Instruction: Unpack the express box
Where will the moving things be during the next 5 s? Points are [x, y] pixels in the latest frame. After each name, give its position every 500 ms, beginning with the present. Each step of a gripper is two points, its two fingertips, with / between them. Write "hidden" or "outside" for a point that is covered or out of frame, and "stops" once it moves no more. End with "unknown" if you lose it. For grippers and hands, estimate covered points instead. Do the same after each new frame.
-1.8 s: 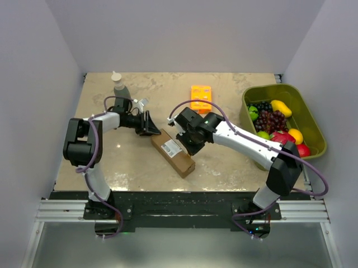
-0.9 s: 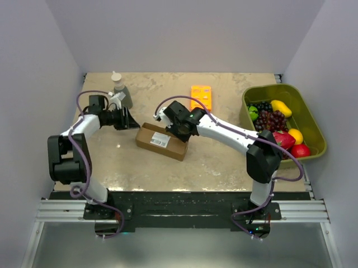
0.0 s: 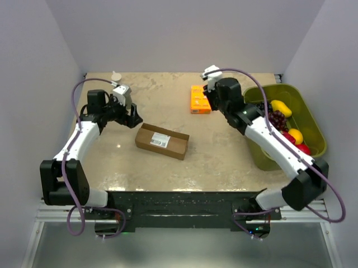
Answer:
yellow utility knife: hidden [218, 112] [219, 115] hidden [209, 135] [205, 145] [204, 141] [202, 141] [199, 142] [200, 145] [203, 138]
robot's left gripper: [128, 112]/[142, 120] [119, 109]/[135, 115] [136, 123]/[147, 134] [167, 136]/[161, 154] [168, 135]/[161, 152] [166, 137]/[161, 154] [166, 138]/[161, 154] [166, 138]/[161, 154] [165, 140]/[161, 156] stops
robot's right gripper: [208, 97]/[211, 95] [219, 111]/[221, 109] [220, 115]/[221, 113] [216, 116]/[218, 114] [209, 137]/[210, 135] [205, 148]/[206, 146] [204, 142]/[205, 140] [203, 143]/[203, 141] [199, 143]/[199, 141] [200, 149]/[200, 147] [202, 141]/[203, 139]

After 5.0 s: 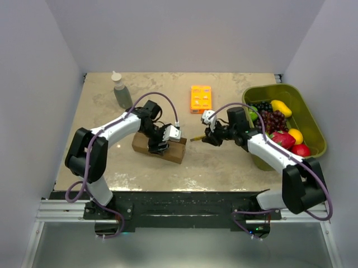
brown cardboard box: [159, 146] [164, 141] [164, 141] [164, 141] [159, 141] [159, 142] [159, 142] [159, 142] [158, 144] [159, 144] [162, 141]
yellow utility knife: [203, 137] [209, 116] [202, 133] [194, 145] [175, 110] [184, 103] [200, 128] [203, 127] [212, 120] [213, 118] [205, 128]
robot's left gripper: [166, 142]/[164, 155] [170, 131]/[177, 143] [139, 98]/[152, 105] [130, 129]/[144, 138] [143, 133]/[153, 145] [141, 123]/[151, 137] [152, 114]/[150, 133] [165, 126]/[156, 143] [171, 139]/[156, 152] [172, 136]/[161, 149] [169, 136]/[165, 146]
robot's right gripper: [202, 140]/[203, 138] [208, 118]/[209, 116] [202, 135]/[203, 133] [196, 148]/[196, 145] [176, 112]/[176, 110] [182, 104]/[184, 102] [198, 130]/[200, 128] [202, 129]/[203, 127] [213, 120]/[216, 119] [215, 117]/[217, 117] [200, 135]/[202, 134]

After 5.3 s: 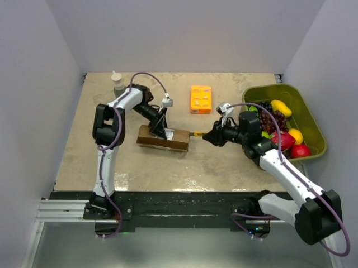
brown cardboard box: [163, 138] [162, 136] [161, 138] [161, 140] [160, 142] [157, 141] [154, 140] stops
yellow utility knife: [204, 135] [203, 138] [201, 139] [199, 140] [200, 145] [194, 138] [191, 130] [197, 134] [208, 135] [212, 141] [206, 150]
robot's left gripper: [168, 132]/[167, 138] [165, 129]/[165, 131] [164, 133]/[165, 133] [164, 133]/[165, 133] [164, 134]/[164, 133] [162, 126]/[163, 131] [155, 124]/[158, 136] [161, 125]/[167, 137] [160, 124]/[167, 136] [163, 125]/[170, 135] [166, 126]/[172, 135]
robot's right gripper: [203, 137]/[205, 135] [201, 139]/[203, 138] [199, 142]/[201, 141] [196, 142]/[198, 141] [196, 146]/[198, 145] [194, 148]/[196, 147] [188, 130]/[190, 129] [195, 136]/[197, 135] [214, 136]/[214, 134] [215, 139]/[215, 135] [210, 149]/[209, 131]

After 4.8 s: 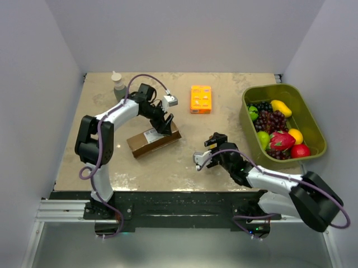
brown cardboard box: [154, 139] [154, 139] [154, 139] [154, 139] [154, 138] [158, 136] [166, 136] [170, 135] [172, 137] [171, 131] [174, 138]
yellow utility knife: [210, 147] [200, 152] stops
robot's left gripper: [165, 124]/[172, 134] [167, 120]/[174, 129] [148, 121]/[157, 130] [149, 129]/[159, 141] [152, 135]/[161, 144] [149, 127]/[156, 132] [149, 115]/[157, 124] [155, 123]/[163, 137] [156, 125]/[163, 138] [156, 127]/[163, 134] [158, 128]/[162, 131]
robot's right gripper: [214, 148]/[213, 134] [197, 145]/[197, 125] [181, 149]/[178, 134] [173, 148]/[170, 137] [173, 147]/[171, 141] [176, 136]/[176, 136] [186, 135]/[186, 135] [189, 136]/[189, 136] [198, 147]/[197, 143] [196, 110]/[196, 103] [178, 128]/[179, 127]

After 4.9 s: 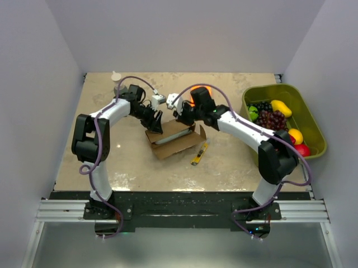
brown cardboard box: [174, 138] [177, 142] [175, 139] [169, 132] [167, 128] [169, 131] [169, 131] [169, 129] [170, 128] [173, 129] [175, 126]
pale green pouch: [172, 135] [173, 137] [170, 135] [166, 130] [162, 127] [162, 127] [162, 127] [161, 126] [165, 127] [175, 127] [194, 120]
robot's left gripper: [158, 128]/[162, 132] [158, 128]/[159, 128] [145, 120]/[155, 126] [147, 128]/[156, 130] [149, 131]/[155, 131] [147, 134]/[152, 132] [148, 135]/[152, 133] [148, 136]/[152, 133] [148, 137]/[152, 134] [149, 137]/[153, 134] [147, 127]/[152, 127]
robot's right gripper: [176, 119]/[177, 118] [183, 140]/[184, 139] [178, 138]/[181, 132] [173, 124]/[178, 119] [167, 128]/[171, 126] [166, 131]/[169, 132] [163, 130]/[166, 132] [160, 128]/[165, 131] [161, 129]/[162, 130] [177, 126]/[179, 125] [197, 118]/[199, 116]

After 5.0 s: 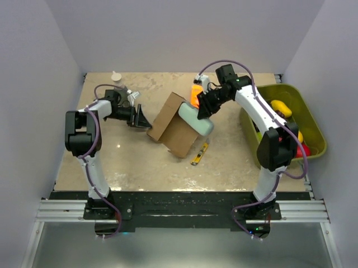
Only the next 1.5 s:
pale green pouch: [196, 119] [204, 124] [225, 129] [227, 129]
robot's left gripper: [147, 127]/[152, 126] [148, 118]/[152, 118] stops
robot's right gripper: [198, 118]/[200, 115] [211, 123]/[213, 120] [224, 128]/[228, 126] [213, 111]/[229, 102]

